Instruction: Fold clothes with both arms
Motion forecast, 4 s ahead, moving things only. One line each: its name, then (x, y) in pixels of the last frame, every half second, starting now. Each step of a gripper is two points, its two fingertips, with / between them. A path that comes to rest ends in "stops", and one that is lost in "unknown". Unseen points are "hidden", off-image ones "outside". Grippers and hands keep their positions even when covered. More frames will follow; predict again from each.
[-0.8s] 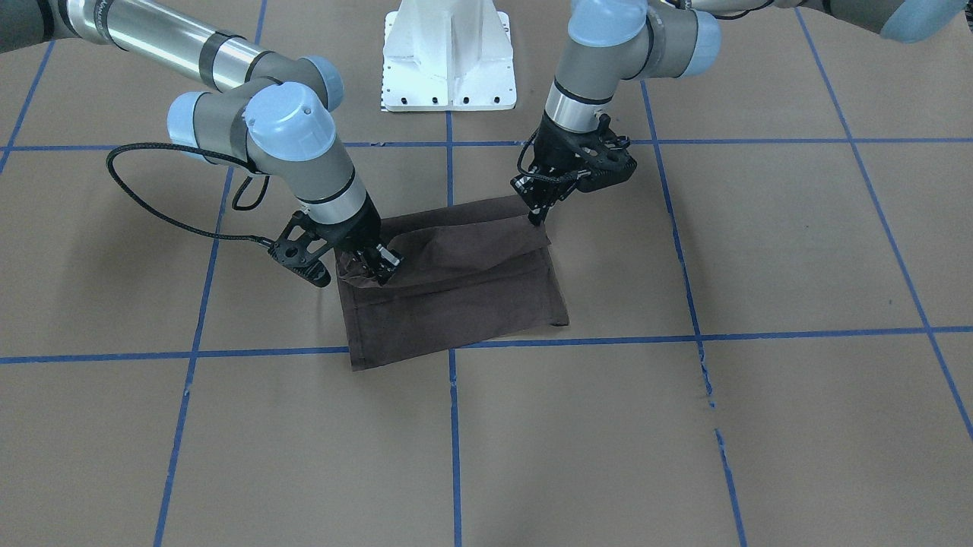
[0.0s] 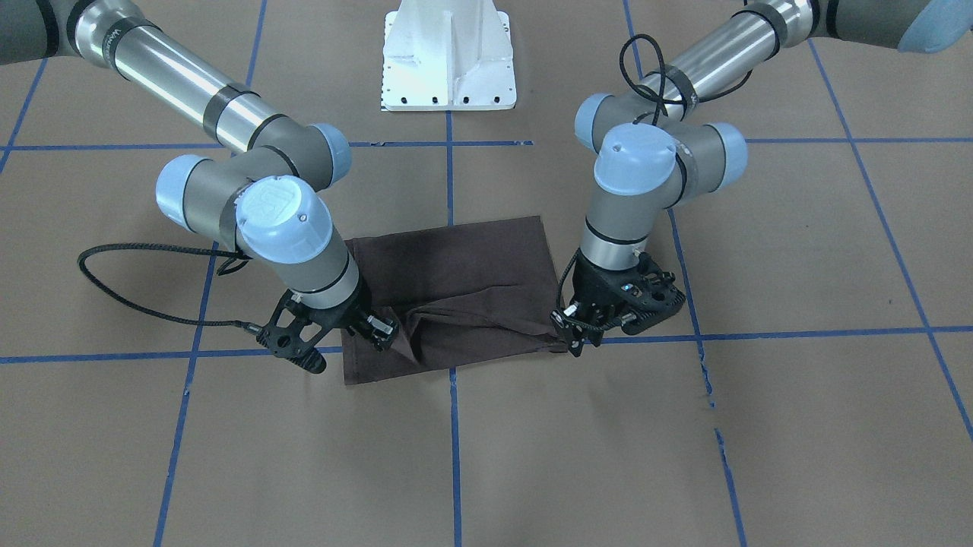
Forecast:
robot's left gripper: (610, 358)/(578, 372) (618, 339)/(568, 352) (751, 322)/(692, 320) outside/(933, 298) outside outside outside outside outside
robot's right gripper: (380, 360)/(341, 341) (362, 370)/(310, 345) (170, 399)/(108, 386) outside outside outside outside outside outside

